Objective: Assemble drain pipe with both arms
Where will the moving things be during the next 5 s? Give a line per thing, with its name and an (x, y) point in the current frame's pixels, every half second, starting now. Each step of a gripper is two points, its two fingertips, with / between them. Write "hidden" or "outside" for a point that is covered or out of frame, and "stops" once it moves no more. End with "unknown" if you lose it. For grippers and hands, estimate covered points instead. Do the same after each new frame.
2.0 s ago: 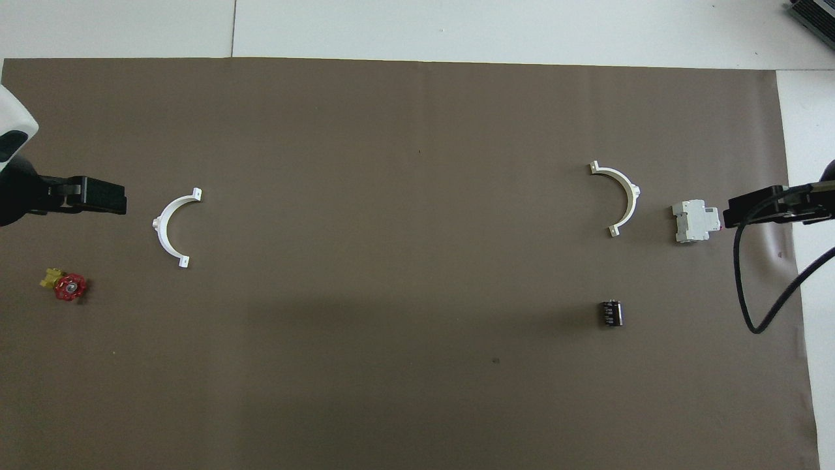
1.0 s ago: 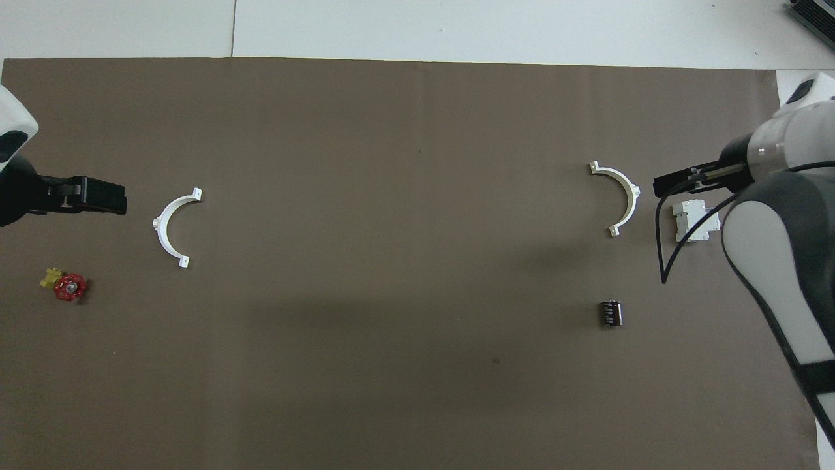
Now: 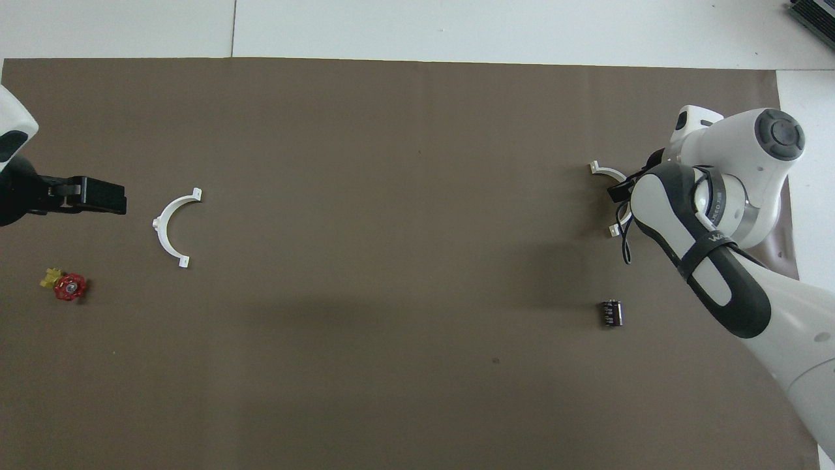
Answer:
white half-ring pipe clamp: (618, 197) (616, 196) (552, 203) (459, 220) (425, 235) stops
robot's left gripper: (114, 202)/(38, 204) (114, 202)/(38, 204) (114, 202)/(38, 204) (114, 202)/(38, 204) (114, 201)/(38, 203) (114, 200)/(38, 202) (115, 200)/(40, 202) (117, 200)/(42, 202) (122, 198)/(49, 200) (137, 193)/(71, 196) (156, 209)/(101, 214)
robot's right gripper: (646, 170)/(612, 190) (624, 179)/(621, 181) (568, 186)/(565, 188) (465, 208)/(461, 210) (431, 223)/(428, 225) (431, 220)/(427, 221) (430, 219)/(426, 220) (429, 220)/(426, 221) (449, 206)/(417, 222) (560, 161)/(506, 171) (674, 184)/(612, 184)

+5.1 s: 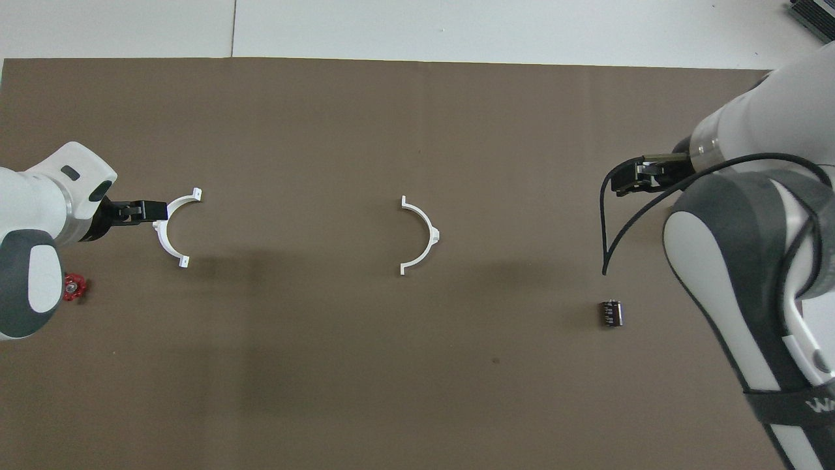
white half-ring pipe clamp: (175, 227) (175, 227) (175, 227) (175, 227) (175, 227) (175, 227) (176, 227) (187, 225) (229, 205) (296, 207) (340, 220)
robot's left gripper: (157, 212)/(102, 217) (168, 212)/(122, 232) (182, 228)/(139, 248) (185, 233)/(143, 254) (187, 234)/(146, 256) (185, 234)/(150, 253) (179, 238)/(164, 246) (175, 240)/(172, 242) (212, 211)/(209, 213) (298, 226)/(296, 228) (352, 246)/(349, 248)
robot's right gripper: (688, 190)/(625, 190) (757, 216)/(690, 217) (787, 224)/(718, 224) (814, 233)/(741, 232) (814, 245)/(740, 244) (818, 245)/(743, 244) stops

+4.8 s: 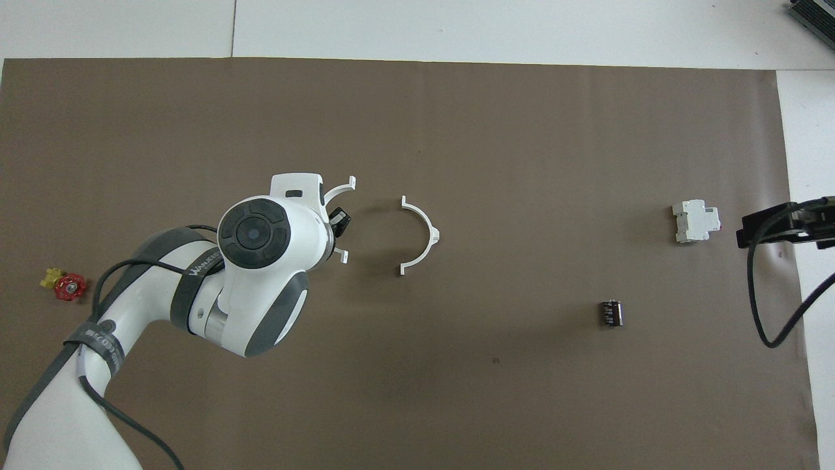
white half-ring pipe clamp: (334, 219) (348, 221) (360, 224) (366, 230) (374, 224) (373, 223) (375, 226) stops
robot's left gripper: (327, 237)/(324, 240) (359, 243)/(356, 246) (360, 239)/(358, 242) (365, 250)/(363, 253) (376, 241)/(374, 243) (374, 240)/(372, 243) (374, 242)/(372, 245) (375, 245)/(373, 247) stops

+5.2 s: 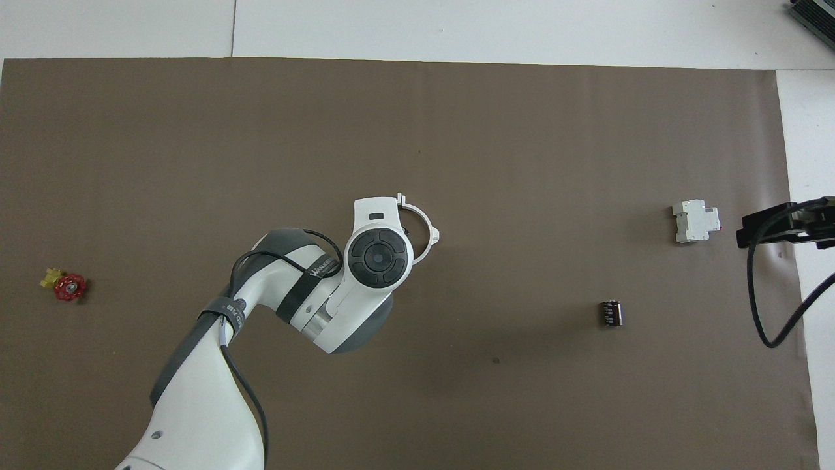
robot's left gripper: (381, 249)/(378, 252) (381, 248)/(377, 253) (391, 234)/(365, 266) (389, 233)/(359, 267) (352, 213)/(314, 245) (223, 209)/(163, 227) (87, 216)/(17, 221) (109, 208)/(42, 208) (118, 214)/(54, 211) stops

